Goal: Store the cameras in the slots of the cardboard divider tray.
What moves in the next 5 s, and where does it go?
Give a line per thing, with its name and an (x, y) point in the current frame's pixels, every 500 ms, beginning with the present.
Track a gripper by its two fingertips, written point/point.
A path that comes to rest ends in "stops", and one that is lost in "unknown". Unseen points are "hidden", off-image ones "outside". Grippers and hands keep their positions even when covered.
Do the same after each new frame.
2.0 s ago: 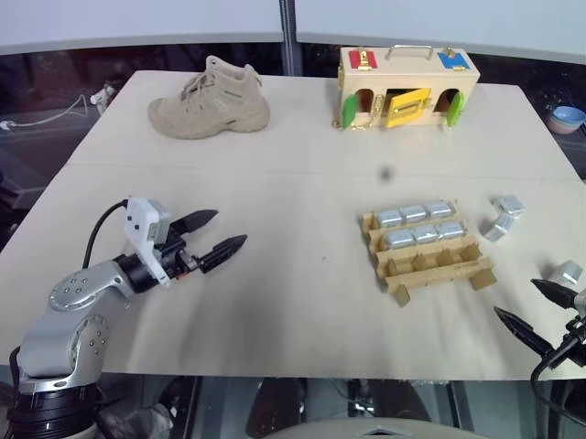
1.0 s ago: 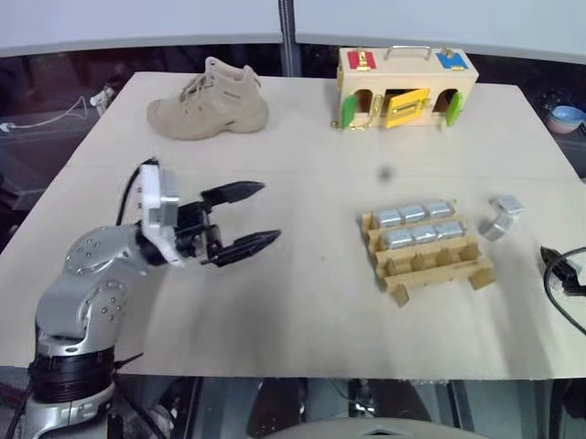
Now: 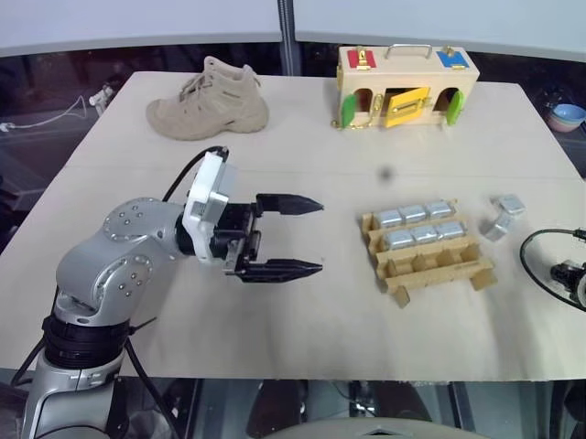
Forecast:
small silver camera: (566, 273) (555, 234) (455, 209) (417, 256) (413, 264) stops
small silver camera: (499, 228) (499, 228) (499, 228) (499, 228) (499, 228) (499, 228) (499, 228) (499, 228) (499, 228) (513, 218) (449, 221)
left gripper: (324, 208)/(323, 267) (315, 205)/(320, 262) (289, 209)/(301, 262) (276, 226)/(282, 284) (275, 227)/(283, 284) (274, 227)/(283, 284) (277, 225)/(285, 283) (279, 222)/(286, 281) (263, 216)/(270, 272) stops
right gripper: (552, 271)/(577, 266) (540, 237)/(565, 229) (452, 221)/(461, 200) (416, 266)/(419, 245) (411, 273)/(413, 254) (409, 278)/(407, 251) (442, 247)/(454, 223) (486, 215)/(517, 215) (483, 221)/(511, 220) (503, 222)/(526, 214) (443, 228)/(454, 211)

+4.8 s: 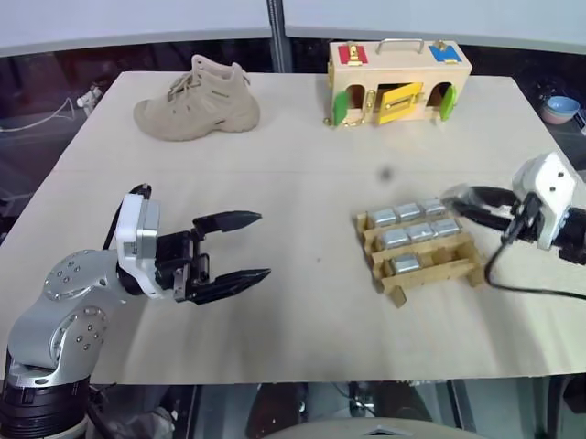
small silver camera: (457, 198) (437, 255) (439, 259) stops
small silver camera: hidden (509, 206) (509, 206) (509, 206) (509, 206) (509, 206) (509, 204) (484, 180) (385, 198) (379, 202) (421, 205)
left gripper: (263, 216)/(271, 270) (264, 217)/(272, 273) (265, 216)/(275, 271) (266, 214)/(278, 267) (273, 209)/(285, 262) (274, 209)/(287, 261) (270, 208)/(285, 258) (283, 180)/(308, 202) (363, 195)/(371, 198) (372, 195)/(378, 196) (419, 196)/(425, 199)
right gripper: (447, 203)/(465, 188) (437, 264)/(437, 244) (436, 270)/(433, 248) (448, 224)/(465, 193) (477, 193)/(514, 174) (489, 200)/(529, 193) (488, 206)/(525, 200) (472, 189)/(496, 167) (376, 214)/(384, 178) (362, 223)/(374, 174) (433, 252)/(467, 209)

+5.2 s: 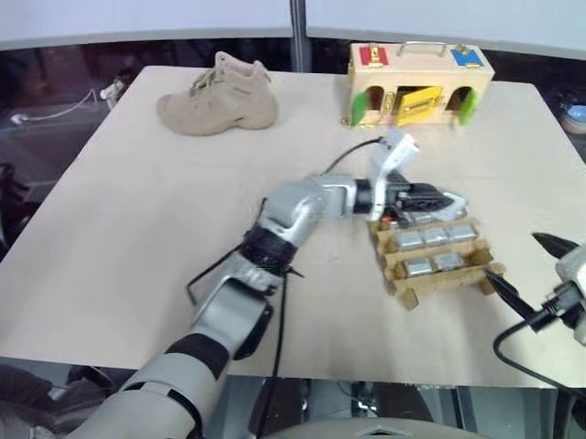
small silver camera: (451, 206) (470, 227) (461, 237) (462, 237) (462, 239) (463, 240) (466, 243) (469, 247) (470, 250) stops
left gripper: (449, 197)/(455, 201) (476, 222)/(483, 229) (468, 230)/(474, 237) (467, 230)/(474, 238) (468, 232)/(474, 240) (469, 235)/(475, 242) (471, 237)/(478, 245) (475, 240)/(481, 248) (494, 225)/(507, 246) (472, 223)/(482, 245) (465, 230)/(475, 251)
right gripper: (483, 270)/(531, 233) (511, 286)/(571, 255) (511, 293)/(571, 263) (512, 294)/(571, 264) (515, 290)/(576, 260) (517, 289)/(578, 259) (515, 290)/(577, 260) (513, 291)/(575, 261) (508, 291)/(568, 261) (497, 284)/(552, 253) (492, 277)/(543, 246)

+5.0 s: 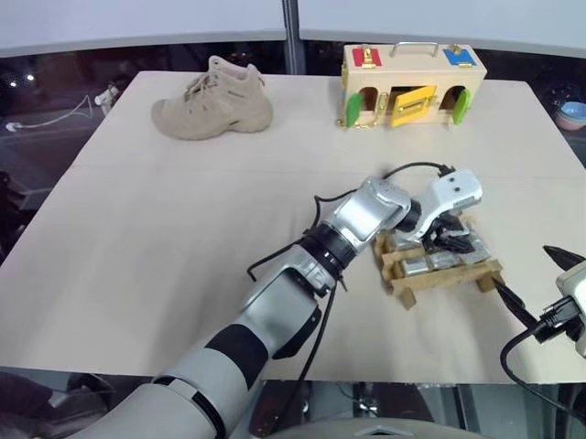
small silver camera: (473, 250) (472, 248) (472, 243) (469, 244) (468, 247) (466, 245) (465, 243) (464, 243) stops
left gripper: (465, 230)/(475, 251) (467, 234)/(470, 254) (463, 236)/(470, 251) (462, 238)/(469, 252) (472, 219)/(484, 247) (372, 216)/(381, 253) (305, 221)/(314, 267) (300, 232)/(309, 285) stops
right gripper: (492, 277)/(543, 246) (494, 284)/(547, 253) (495, 284)/(549, 256) (494, 284)/(548, 255) (492, 284)/(544, 254) (475, 260)/(505, 221) (457, 249)/(468, 206) (459, 252)/(463, 218) (460, 254)/(460, 224) (457, 251)/(457, 232) (457, 251)/(457, 232)

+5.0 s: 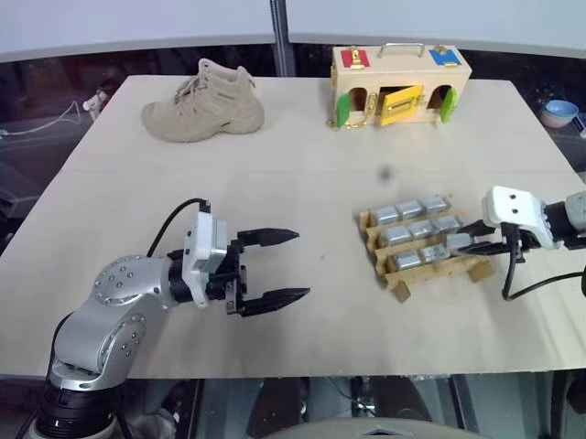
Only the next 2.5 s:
small silver camera: (460, 243) (465, 236) (466, 242) (464, 249) (466, 251) (472, 253)
right gripper: (457, 251)/(457, 232) (462, 244)/(461, 226) (465, 250)/(462, 232) (464, 257)/(458, 240) (474, 263)/(467, 234) (489, 272)/(483, 225)

